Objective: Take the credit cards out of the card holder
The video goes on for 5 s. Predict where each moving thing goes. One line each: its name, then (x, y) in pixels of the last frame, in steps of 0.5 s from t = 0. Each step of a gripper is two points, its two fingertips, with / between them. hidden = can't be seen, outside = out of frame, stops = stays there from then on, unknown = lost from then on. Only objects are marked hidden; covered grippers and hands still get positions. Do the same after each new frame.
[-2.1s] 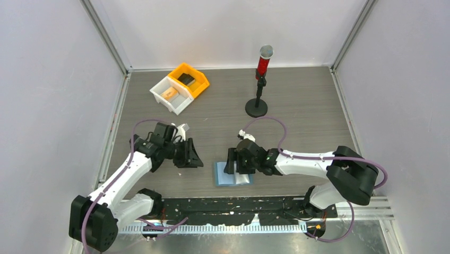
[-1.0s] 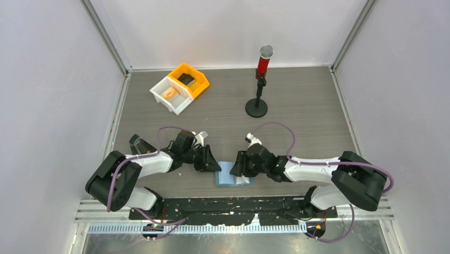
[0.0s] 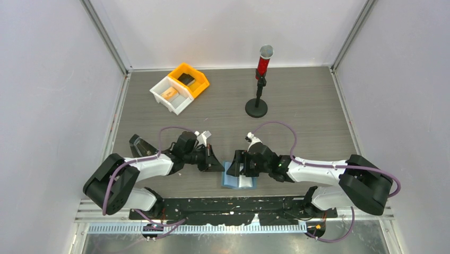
robot's left gripper: (224, 169)/(224, 169) (223, 169)/(223, 169) (222, 170)/(222, 169) (222, 167)/(222, 167) (221, 165)/(221, 165) (220, 166)/(220, 166) (219, 166)/(219, 166) (218, 168)/(218, 168) (215, 168)/(216, 168) (213, 161)/(217, 160) (224, 166)/(227, 165)
robot's right gripper: (227, 173)/(240, 173) (228, 174)/(239, 174) (235, 173)/(246, 173) (233, 169)/(246, 169) (224, 171)/(236, 171) (225, 172)/(236, 172) (227, 172)/(239, 172) (233, 171)/(245, 170) (240, 169)/(252, 167) (233, 167)/(239, 166) (238, 172)/(243, 172)

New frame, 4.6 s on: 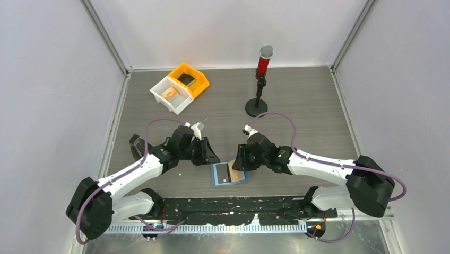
orange credit card: (236, 171) (238, 171) (238, 171) (237, 171) (235, 171) (231, 171) (229, 173) (230, 175) (230, 173) (226, 153) (227, 132)
robot's left gripper: (216, 161)/(219, 160) (226, 167)/(229, 165) (229, 167)/(232, 165) (230, 166)/(232, 165) (231, 165)/(231, 165) (225, 165)/(225, 165) (224, 164)/(224, 164) (226, 168)/(226, 168) (226, 163)/(229, 163) (214, 143)/(220, 143) (213, 142)/(218, 140)
robot's right gripper: (233, 167)/(238, 167) (239, 172)/(243, 172) (240, 172)/(244, 172) (240, 172)/(244, 172) (241, 172)/(244, 172) (242, 172)/(247, 172) (235, 163)/(241, 161) (234, 169)/(237, 166) (236, 164)/(236, 164) (234, 144)/(235, 144) (238, 126)/(239, 126)

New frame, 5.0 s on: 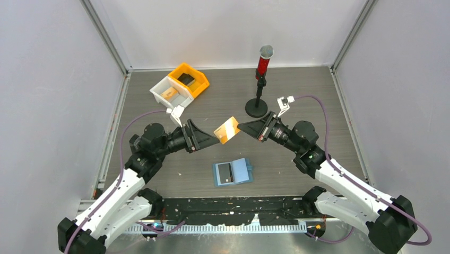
orange credit card: (227, 130) (228, 129) (224, 125) (199, 102) (172, 93) (169, 92) stops
robot's left gripper: (214, 141)/(219, 139) (220, 134)/(221, 133) (219, 132)/(219, 132) (193, 105)/(193, 105) (168, 90)/(168, 90) (165, 90)/(165, 89) (164, 90)/(164, 90) (164, 88)/(164, 88) (165, 88)/(165, 87) (162, 90)/(164, 87) (163, 85)/(166, 81)
robot's right gripper: (239, 125)/(239, 125) (239, 126)/(239, 126) (240, 130)/(241, 132) (246, 137)/(249, 138) (246, 143)/(253, 143) (241, 141)/(250, 143) (239, 138)/(250, 140) stops

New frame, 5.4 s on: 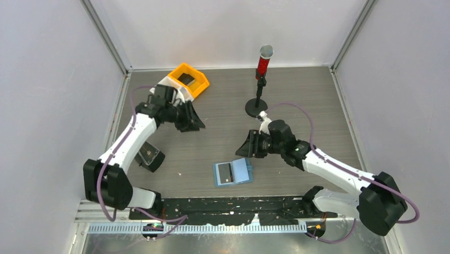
black credit card: (225, 173) (225, 173) (226, 173) (227, 173) (229, 173) (234, 170) (240, 161) (244, 146) (246, 142) (242, 152) (239, 161)
robot's left gripper: (199, 128)/(204, 126) (217, 165)/(218, 165) (218, 171)/(219, 171) (220, 172)/(220, 172) (220, 172)/(221, 172) (222, 172)/(222, 172) (227, 162)/(232, 161) (230, 155)/(238, 152) (243, 146)/(244, 146) (238, 159)/(238, 159) (235, 167)/(235, 167)
robot's right gripper: (236, 153)/(243, 154) (231, 163)/(235, 163) (231, 169)/(234, 169) (231, 171)/(235, 171) (233, 171)/(233, 171) (238, 170)/(238, 170) (245, 160)/(246, 160) (251, 144)/(251, 144) (251, 142)/(252, 143) (249, 147)/(253, 145) (247, 155)/(247, 153)

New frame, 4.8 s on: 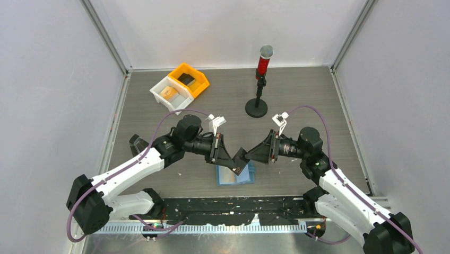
black credit card: (239, 161) (240, 160) (240, 148) (243, 142) (242, 142) (229, 133) (198, 95) (184, 77) stops
robot's left gripper: (235, 166)/(235, 166) (233, 163)/(236, 163) (232, 151)/(236, 151) (236, 146)/(236, 146) (235, 145)/(236, 144) (223, 136)/(223, 136) (193, 95)/(193, 95) (183, 76)/(183, 76) (175, 76)/(175, 76) (179, 76)/(179, 76) (180, 76)/(180, 75)
robot's right gripper: (246, 155)/(248, 152) (247, 152)/(247, 152) (249, 142)/(249, 142) (253, 138)/(253, 138) (253, 137)/(253, 137) (254, 139)/(253, 140) (253, 138)/(256, 139) (251, 135)/(258, 136) (248, 132)/(256, 135) stops

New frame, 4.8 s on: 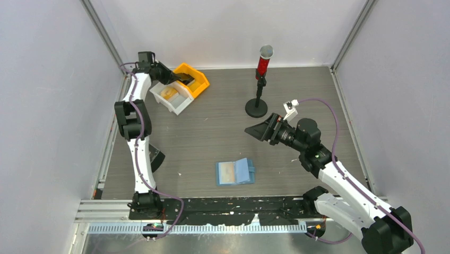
robot's left gripper: (180, 77)/(180, 77) (180, 78)/(181, 76) (179, 77)/(180, 73) (174, 73)/(177, 69) (170, 72)/(174, 67) (200, 123)/(205, 120) (224, 169)/(228, 168) (215, 159)/(220, 159) (198, 160)/(204, 158) (195, 162)/(201, 160) (197, 164)/(203, 162)
robot's right gripper: (246, 129)/(255, 132) (247, 128)/(256, 131) (248, 128)/(257, 131) (248, 129)/(258, 133) (249, 132)/(259, 136) (252, 149)/(261, 150) (254, 156)/(264, 157) (238, 167)/(250, 165) (220, 169)/(235, 165) (220, 173)/(236, 169) (222, 172)/(236, 168)

